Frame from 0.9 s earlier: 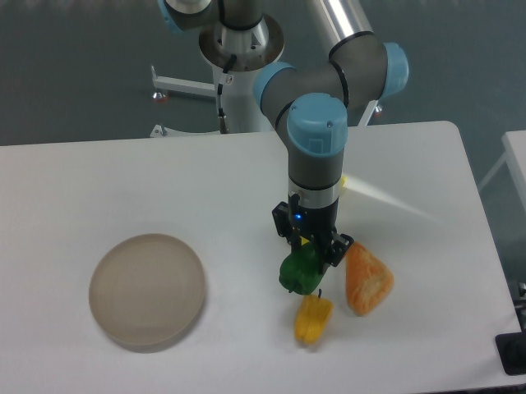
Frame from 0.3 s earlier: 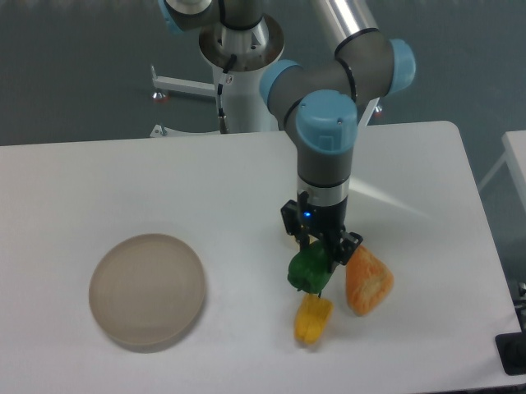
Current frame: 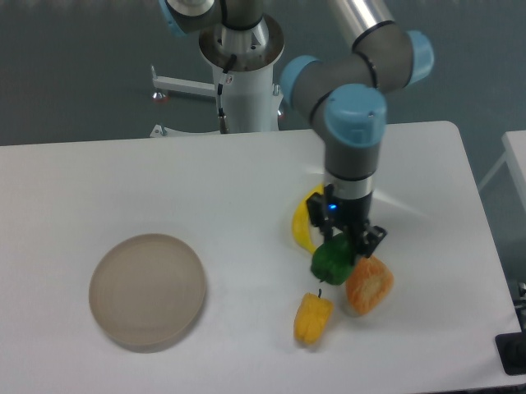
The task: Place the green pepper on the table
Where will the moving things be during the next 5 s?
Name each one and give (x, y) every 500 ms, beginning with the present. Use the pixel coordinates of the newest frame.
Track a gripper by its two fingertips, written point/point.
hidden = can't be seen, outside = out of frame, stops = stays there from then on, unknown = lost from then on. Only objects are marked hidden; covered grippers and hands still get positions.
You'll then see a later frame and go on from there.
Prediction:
green pepper: (334, 259) (379, 237) (395, 224) (393, 222) (390, 224) (388, 226) (388, 227) stops
gripper: (343, 259)/(330, 251) (392, 236)/(380, 228) (411, 223)/(400, 215) (406, 221)/(395, 212) (402, 225)/(392, 217) (401, 226)/(391, 217) (401, 227)/(390, 218) (411, 232)/(387, 212) (425, 231)/(389, 205) (414, 235)/(376, 210) unknown

